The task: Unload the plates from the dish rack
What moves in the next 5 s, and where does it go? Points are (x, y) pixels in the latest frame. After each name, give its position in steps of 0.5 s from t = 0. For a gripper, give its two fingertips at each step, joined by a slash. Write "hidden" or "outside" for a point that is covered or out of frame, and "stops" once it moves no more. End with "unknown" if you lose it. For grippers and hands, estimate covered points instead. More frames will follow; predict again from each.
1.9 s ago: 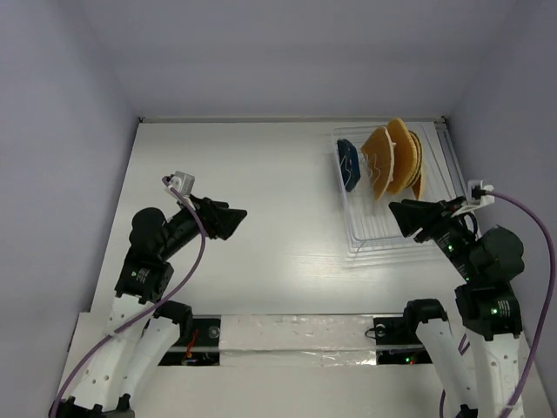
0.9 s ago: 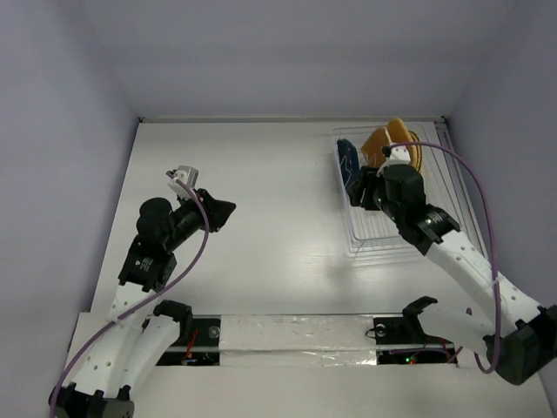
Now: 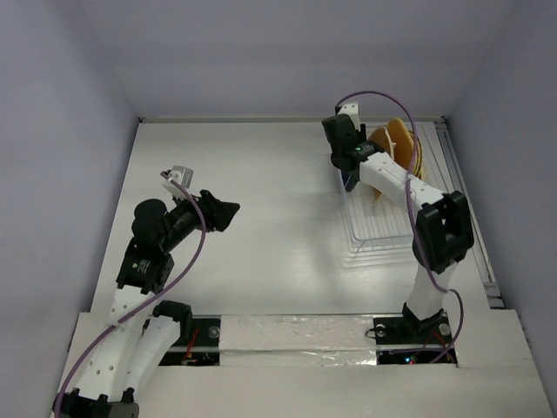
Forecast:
dark blue plate: (348, 164) (348, 164) (347, 160) (345, 157) (318, 154) (270, 175) (229, 200) (208, 206) (202, 208) stops
right gripper: (341, 162)/(355, 162) (345, 160)/(351, 159) (343, 159)/(349, 158) (342, 158)/(348, 157) (326, 157)/(330, 158) (287, 172)/(289, 176) (246, 195)/(249, 200) (220, 194)/(235, 211) (236, 177)/(247, 189) (334, 170)/(338, 175) (368, 176)/(382, 175)

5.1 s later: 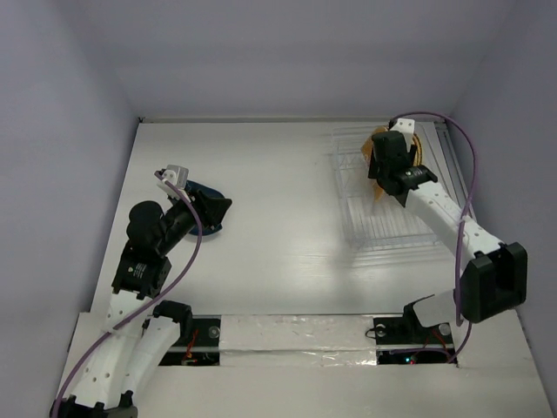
fan-shaped woven plate: (379, 161) (379, 161) (379, 160) (382, 154) (359, 136) (280, 164) (252, 181) (264, 193) (274, 199) (277, 202) (280, 201)
right gripper: (370, 177)/(386, 175) (374, 165)/(391, 165) (379, 164)/(386, 163) (381, 161)/(387, 160) (360, 162)/(366, 163) (295, 172)/(299, 175) (269, 185)/(272, 188) (278, 200)/(282, 203) (283, 203)/(295, 212) (293, 193)/(314, 204) (355, 175)/(371, 185)

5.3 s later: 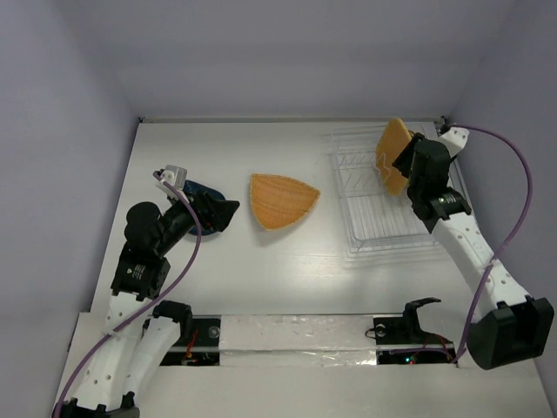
square woven plate: (397, 156) (396, 156) (395, 156) (398, 152) (374, 139) (306, 156) (272, 181) (276, 189) (279, 199) (285, 201) (287, 201)
left gripper: (240, 202)/(237, 206) (240, 202)/(237, 206) (240, 202)/(237, 206) (240, 202)/(237, 206) (240, 202)/(237, 206) (240, 202)/(237, 206) (240, 202)/(237, 206) (240, 202)/(237, 206) (240, 202)/(237, 206) (237, 197)/(231, 199) (205, 180)/(182, 183)
right gripper: (393, 165)/(406, 174) (395, 167)/(407, 172) (395, 168)/(406, 170) (395, 166)/(401, 167) (381, 159)/(385, 162) (326, 171)/(329, 174) (292, 191)/(295, 194) (292, 196)/(298, 201) (294, 201)/(308, 214) (300, 204)/(319, 217) (304, 212)/(324, 225)

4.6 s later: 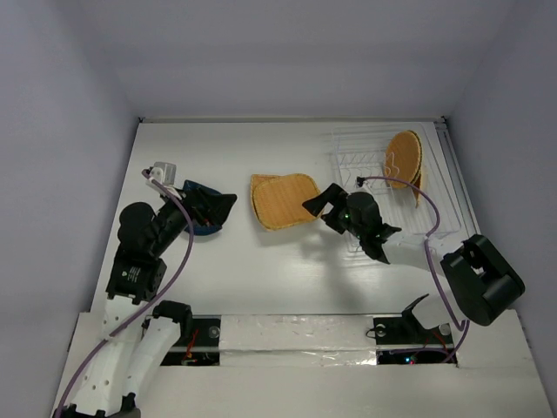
round orange woven plate: (402, 160) (402, 162) (398, 159) (393, 159) (387, 162) (383, 164) (380, 166) (378, 167) (378, 167) (378, 167) (399, 163)
white wire dish rack: (393, 185) (394, 186) (391, 185) (386, 185) (380, 188) (376, 190) (373, 192) (371, 192) (371, 192) (371, 192) (390, 187)
left gripper: (237, 196)/(230, 197) (198, 176)/(170, 179) (201, 178)/(175, 182) (201, 178)/(176, 182) (199, 176)/(176, 181) (197, 174)/(174, 179) (204, 171)/(163, 177) (211, 171)/(158, 175) (216, 179)/(171, 181) (223, 191)/(189, 189) (224, 194)/(193, 191)
right gripper: (302, 205)/(320, 217) (305, 214)/(326, 226) (300, 215)/(319, 225) (293, 218)/(312, 226) (289, 228)/(307, 237) (289, 239)/(304, 251) (291, 250)/(302, 262) (296, 246)/(301, 253) (306, 219)/(314, 220) (315, 202)/(324, 202) (332, 196)/(340, 198)

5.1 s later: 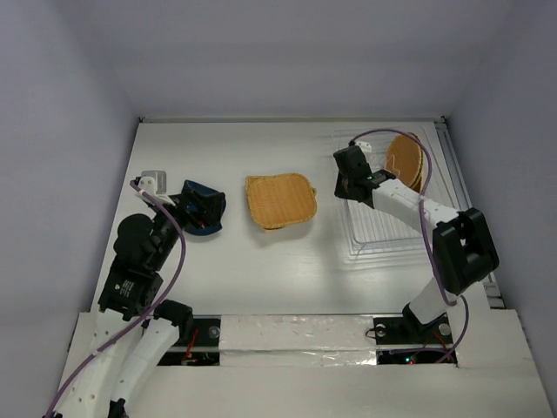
right gripper: (335, 195)/(343, 197) (343, 187)/(355, 191) (385, 168)/(396, 172) (403, 158)/(414, 161) (401, 156)/(413, 159) (401, 156)/(412, 159) (401, 157)/(412, 160) (393, 159)/(409, 167) (397, 159)/(412, 169) (403, 165)/(416, 175) (405, 170)/(418, 180)

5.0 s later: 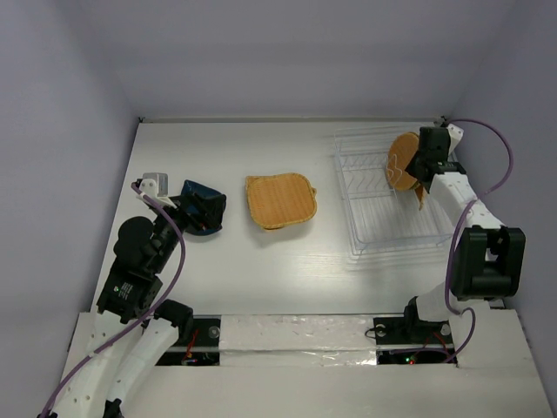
round orange woven plate: (403, 162) (401, 161) (403, 160) hidden (396, 141) (324, 150) (292, 176) (277, 192) (280, 195) stops
right gripper: (405, 170)/(418, 180) (401, 172)/(414, 181) (401, 174)/(409, 179) (396, 174)/(401, 176) (391, 165)/(395, 167) (338, 165)/(341, 168) (308, 186)/(311, 188) (291, 199)/(297, 202) (291, 198)/(306, 204) (295, 195)/(312, 199) (329, 168)/(337, 180)

